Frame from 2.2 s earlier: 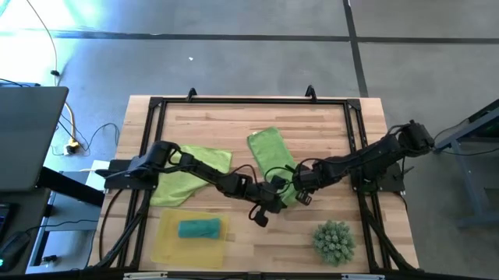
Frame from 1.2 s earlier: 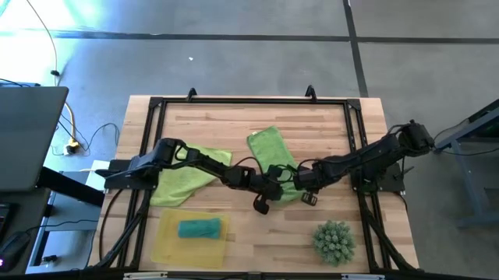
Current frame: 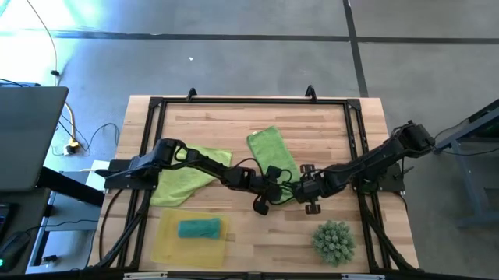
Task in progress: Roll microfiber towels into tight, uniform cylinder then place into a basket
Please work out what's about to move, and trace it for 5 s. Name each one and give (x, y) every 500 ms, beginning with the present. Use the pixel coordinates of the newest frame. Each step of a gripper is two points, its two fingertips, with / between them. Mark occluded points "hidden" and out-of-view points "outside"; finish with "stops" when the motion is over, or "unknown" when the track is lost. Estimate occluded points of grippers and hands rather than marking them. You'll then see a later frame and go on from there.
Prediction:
robot's right gripper: (300, 194)/(299, 188) (299, 187)/(300, 181) (302, 184)/(303, 179) (300, 189)/(301, 184) (308, 179)/(309, 173) (308, 186)/(308, 181) (308, 188)/(306, 181) (309, 187)/(308, 179) (308, 186)/(308, 183) (298, 190)/(298, 189) (293, 187)/(293, 187)

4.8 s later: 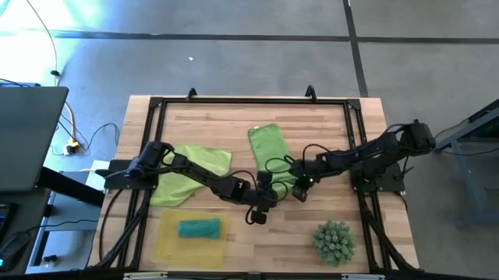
green microfiber towel: (274, 160) (273, 160) (276, 166) (279, 172) (275, 171) (273, 175) (273, 173) (273, 173) (274, 174) (275, 177) (276, 180)
robot's left gripper: (277, 192)/(275, 201) (272, 187)/(273, 195) (271, 203)/(271, 203) (269, 212)/(269, 212) (264, 207)/(264, 207) (260, 208)/(260, 208) (259, 205)/(259, 205) (260, 206)/(260, 206) (261, 206)/(261, 206) (261, 206)/(261, 206) (259, 215)/(259, 215)
robot's right gripper: (293, 188)/(293, 188) (293, 190)/(293, 190) (295, 198)/(295, 198) (298, 204)/(298, 204) (293, 196)/(293, 196) (292, 203)/(292, 203) (294, 205)/(293, 203) (298, 204)/(295, 199) (296, 207)/(290, 200) (293, 207)/(291, 203) (293, 214)/(293, 213)

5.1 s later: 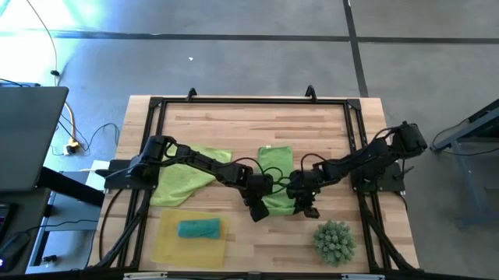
robot's left gripper: (260, 215)/(260, 215) (260, 209)/(260, 212) (268, 212)/(267, 218) (269, 216)/(267, 225) (265, 202)/(264, 210) (266, 200)/(265, 209) (265, 205)/(263, 213) (264, 203)/(263, 211) stops
robot's right gripper: (294, 213)/(294, 213) (297, 207)/(297, 207) (296, 206)/(296, 206) (293, 205)/(293, 205) (292, 204)/(292, 204) (292, 205)/(292, 203) (292, 205)/(292, 203) (292, 205)/(292, 203) (299, 203)/(298, 198) (297, 207)/(293, 201) (294, 208)/(290, 201)

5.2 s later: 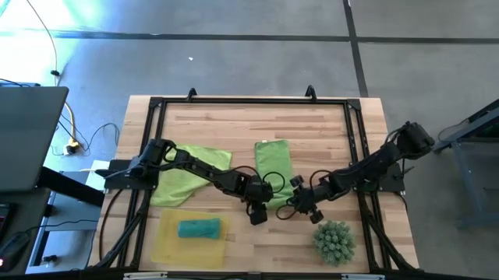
green microfiber towel: (274, 174) (273, 172) (272, 172) (274, 173) (275, 174) (275, 171) (273, 175) (269, 182) (264, 183) (261, 182) (260, 180)
robot's left gripper: (262, 201)/(264, 208) (264, 200)/(267, 207) (265, 203)/(266, 210) (267, 204)/(266, 213) (269, 200)/(268, 209) (269, 192)/(269, 202) (270, 201)/(270, 205) (269, 213)/(269, 214) (263, 211)/(263, 211) stops
robot's right gripper: (294, 208)/(290, 201) (293, 203)/(291, 196) (294, 200)/(292, 194) (294, 200)/(294, 200) (292, 195)/(292, 195) (294, 192)/(294, 192) (294, 192)/(294, 192) (299, 193)/(298, 189) (293, 202)/(290, 197) (290, 202)/(286, 197) (287, 199)/(284, 193)

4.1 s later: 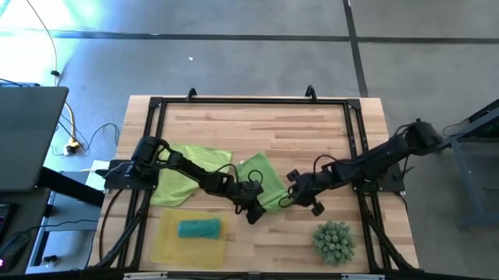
robot's left gripper: (263, 210)/(263, 210) (262, 209)/(262, 210) (257, 211)/(259, 214) (255, 206)/(256, 212) (263, 200)/(263, 208) (259, 196)/(260, 205) (255, 197)/(256, 203) stops
robot's right gripper: (291, 203)/(288, 198) (289, 202)/(285, 196) (286, 197)/(284, 192) (285, 195)/(285, 194) (283, 195)/(283, 194) (282, 194)/(282, 194) (284, 192)/(282, 187) (284, 205)/(279, 200) (282, 194)/(279, 188) (285, 183)/(283, 177) (283, 196)/(281, 190)

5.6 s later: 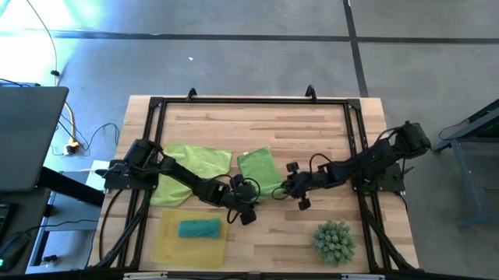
robot's right gripper: (282, 192)/(280, 186) (282, 192)/(280, 187) (283, 194)/(283, 194) (284, 191)/(284, 191) (284, 191)/(284, 191) (286, 192)/(285, 187) (289, 201)/(286, 195) (283, 194)/(281, 188) (285, 196)/(282, 187) (282, 193)/(282, 191) (286, 196)/(286, 195)

